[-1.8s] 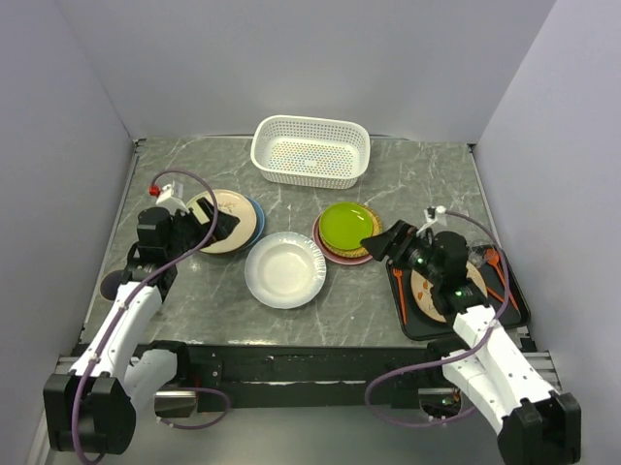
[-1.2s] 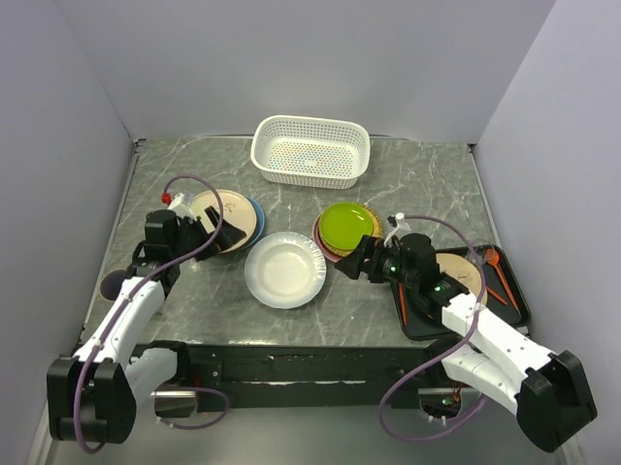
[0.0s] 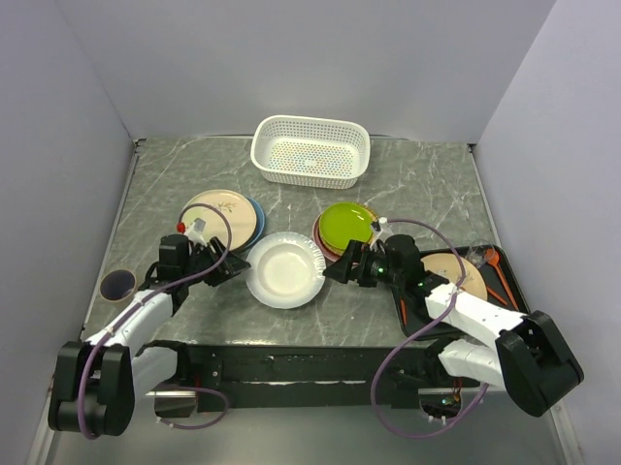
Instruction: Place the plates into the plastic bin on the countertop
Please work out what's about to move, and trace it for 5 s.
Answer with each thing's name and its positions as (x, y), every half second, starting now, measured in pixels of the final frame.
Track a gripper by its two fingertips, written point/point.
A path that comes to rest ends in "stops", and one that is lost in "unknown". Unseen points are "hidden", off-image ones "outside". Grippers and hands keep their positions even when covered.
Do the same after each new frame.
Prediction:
large white fluted plate: (285, 270) (288, 270) (290, 270) (292, 270) (291, 269) (291, 267) (294, 266) (295, 267) (297, 270) (301, 274) (305, 278)
robot's left gripper: (239, 271)/(249, 264) (245, 269)/(253, 264) (251, 270)/(258, 266) (262, 274)/(267, 271) (265, 271)/(265, 271) (261, 268)/(262, 268) (264, 267)/(264, 267) (263, 268)/(264, 268) (267, 268)/(267, 268) (266, 270)/(267, 270) (262, 269)/(273, 266)
robot's right gripper: (324, 272)/(344, 275) (320, 271)/(339, 275) (319, 272)/(336, 277) (315, 278)/(331, 282) (313, 277)/(330, 281) (317, 274)/(334, 277) (323, 272)/(341, 274) (322, 269)/(338, 271) (323, 271)/(328, 271) (324, 273)/(324, 274) (331, 281)/(332, 281)

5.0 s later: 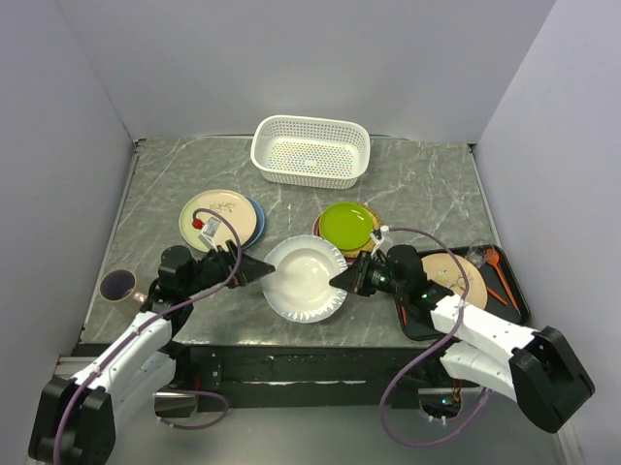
large white fluted plate: (305, 278) (307, 269) (309, 258) (306, 237) (305, 206) (304, 184) (302, 166) (303, 147) (303, 138) stops
robot's left gripper: (262, 269)/(273, 266) (259, 265)/(273, 260) (256, 260)/(270, 257) (258, 268)/(273, 264) (261, 273)/(278, 269) (265, 271)/(282, 268) (264, 271)/(282, 268) (265, 273)/(283, 269) (266, 273)/(285, 270) stops
robot's right gripper: (331, 281)/(332, 281) (339, 283)/(340, 284) (333, 261)/(335, 261) (333, 242)/(334, 242) (329, 209)/(330, 210) (325, 191)/(326, 192) (321, 167)/(322, 168) (326, 152)/(326, 153) (323, 149)/(324, 150) (323, 141)/(323, 142) (326, 153)/(327, 154)

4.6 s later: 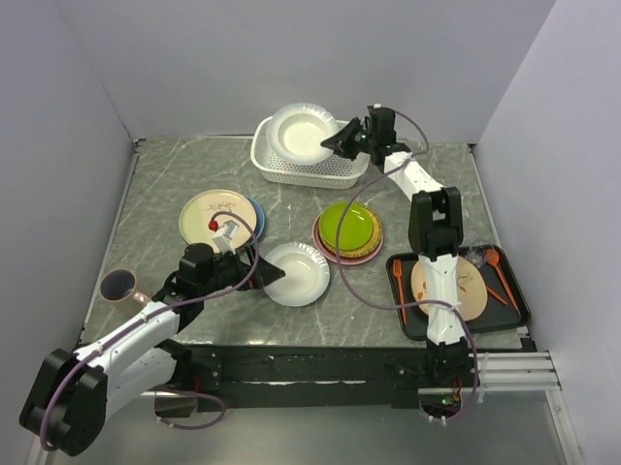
large white fluted plate: (304, 134) (308, 141) (312, 146) (316, 150) stops
robot's left gripper: (265, 274)/(284, 272) (265, 277)/(284, 275) (266, 278)/(285, 276) (266, 279)/(285, 277) (266, 278)/(285, 276) (257, 276)/(278, 273) (251, 279)/(274, 273) (258, 284)/(272, 279) (265, 282)/(273, 279) (277, 270)/(278, 270) (267, 269)/(268, 268)
robot's right gripper: (323, 145)/(323, 146) (326, 152)/(327, 153) (335, 149)/(335, 150) (334, 158)/(335, 159) (330, 155)/(336, 163) (339, 136)/(354, 151) (341, 129)/(356, 144) (346, 133)/(361, 147) (349, 153)/(363, 166) (354, 161)/(368, 173) (353, 167)/(366, 178)

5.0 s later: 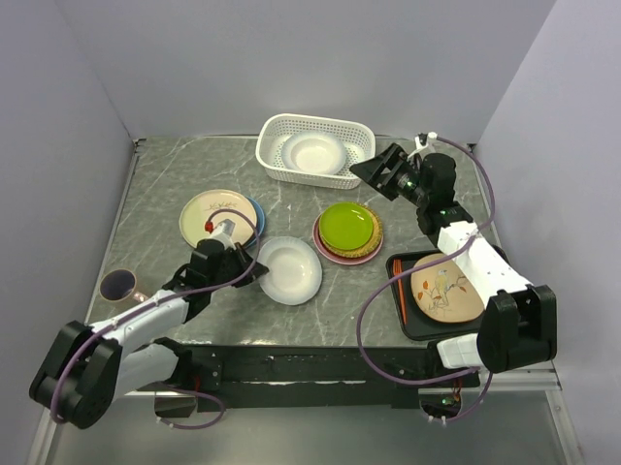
small white fluted plate: (289, 270) (289, 269) (291, 262) (293, 258) (293, 257) (294, 260) (294, 263) (292, 258) (290, 233) (290, 201) (303, 162)
robot's left gripper: (266, 268)/(267, 268) (266, 267)/(266, 267) (267, 259)/(268, 259) (268, 255)/(268, 255) (267, 255)/(268, 255) (267, 255)/(269, 255) (255, 254)/(276, 247) (247, 258)/(271, 251) (241, 251)/(265, 246) (244, 251)/(268, 247) (251, 250)/(273, 247)
robot's right gripper: (352, 167)/(365, 178) (340, 187)/(353, 197) (316, 225)/(330, 232) (304, 254)/(316, 260) (307, 263)/(308, 263) (308, 263)/(310, 264) (307, 268)/(308, 269) (309, 268)/(310, 269) (305, 237)/(307, 238) (306, 208)/(307, 209) (317, 170)/(319, 172)

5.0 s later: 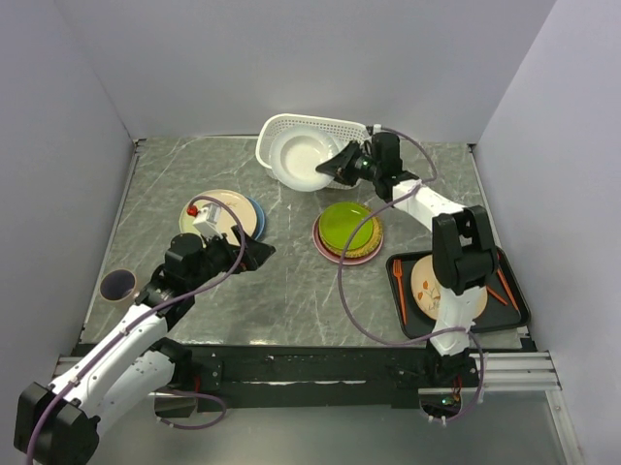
small white fluted plate: (305, 158) (306, 146) (308, 137) (312, 139) (315, 145) (316, 147) (317, 151) (311, 152) stops
robot's left gripper: (251, 250)/(273, 247) (252, 250)/(274, 247) (253, 253)/(275, 250) (254, 255)/(276, 252) (255, 259)/(277, 255) (256, 260)/(277, 257) (255, 261)/(277, 257) (256, 261)/(278, 257) (254, 262)/(276, 259) (245, 262)/(269, 256) (241, 259)/(267, 252)
robot's right gripper: (318, 169)/(319, 171) (319, 157)/(320, 159) (320, 148)/(321, 150) (324, 148)/(325, 150) (327, 154)/(329, 156) (328, 155)/(330, 157) (327, 161)/(329, 163) (324, 158)/(331, 165) (328, 158)/(340, 168) (343, 145)/(356, 155) (344, 161)/(358, 170)

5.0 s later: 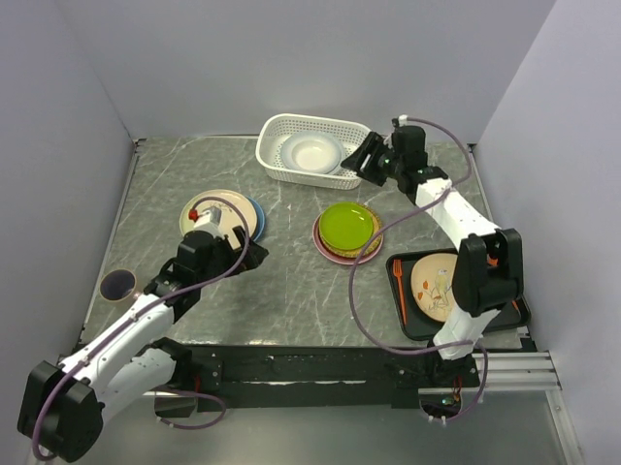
cream and green twig-pattern plate: (218, 221) (218, 221) (218, 221) (218, 221) (220, 220) (227, 215) (230, 218) (231, 220) (232, 223) (234, 226) (234, 228)
robot's left gripper: (240, 258)/(266, 250) (227, 258)/(254, 248) (209, 255)/(235, 241) (189, 261)/(208, 245) (189, 257)/(200, 244) (199, 237)/(200, 236) (200, 239)/(200, 239) (201, 242)/(202, 241) (202, 245)/(202, 244) stops
robot's right gripper: (342, 164)/(356, 173) (319, 202)/(333, 208) (321, 215)/(333, 220) (313, 222)/(325, 226) (310, 223)/(322, 227) (298, 237)/(309, 241) (280, 242)/(290, 247) (263, 233)/(272, 240) (259, 230)/(268, 237) stops

